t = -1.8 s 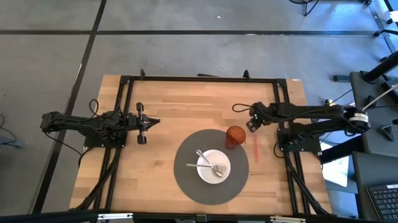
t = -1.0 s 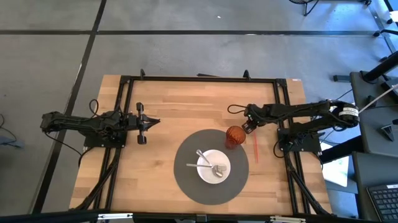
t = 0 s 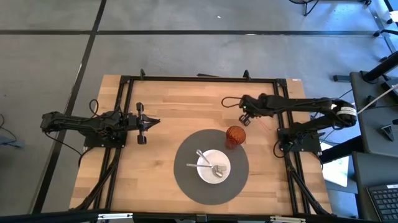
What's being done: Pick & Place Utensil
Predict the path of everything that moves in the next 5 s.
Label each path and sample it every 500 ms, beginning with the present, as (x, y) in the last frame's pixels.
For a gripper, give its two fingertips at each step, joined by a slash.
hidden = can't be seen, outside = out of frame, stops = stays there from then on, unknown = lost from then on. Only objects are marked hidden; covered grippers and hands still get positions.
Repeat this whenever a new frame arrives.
red straw: (263, 125) (260, 113) (246, 109) (238, 122) (230, 135) (233, 139) (233, 139) (233, 138) (233, 138) (232, 136) (229, 131)
robot's right gripper: (248, 111)/(248, 111) (244, 90)/(244, 90) (242, 95)/(242, 95) (239, 111)/(239, 111) (223, 129)/(223, 129) (224, 130)/(224, 130) (233, 131)/(233, 130) (233, 132)/(233, 132) (232, 133)/(232, 132) (236, 126)/(236, 121) (261, 121)/(261, 120)

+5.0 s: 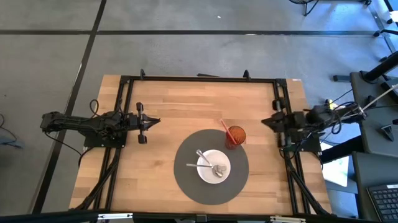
robot's left gripper: (160, 120)/(160, 121) (160, 119)/(160, 120) (160, 119)/(160, 119) (160, 117)/(160, 117) (161, 120)/(161, 120) (159, 122)/(159, 122) (156, 120)/(156, 120) (158, 126)/(158, 126) stops
robot's right gripper: (261, 121)/(261, 120) (262, 123)/(262, 123) (253, 129)/(253, 129) (251, 122)/(251, 122) (250, 123)/(250, 123) (250, 123)/(250, 123) (250, 123)/(250, 123) (250, 124)/(250, 124) (248, 125)/(248, 125) (248, 124)/(248, 124) (248, 122)/(249, 121)

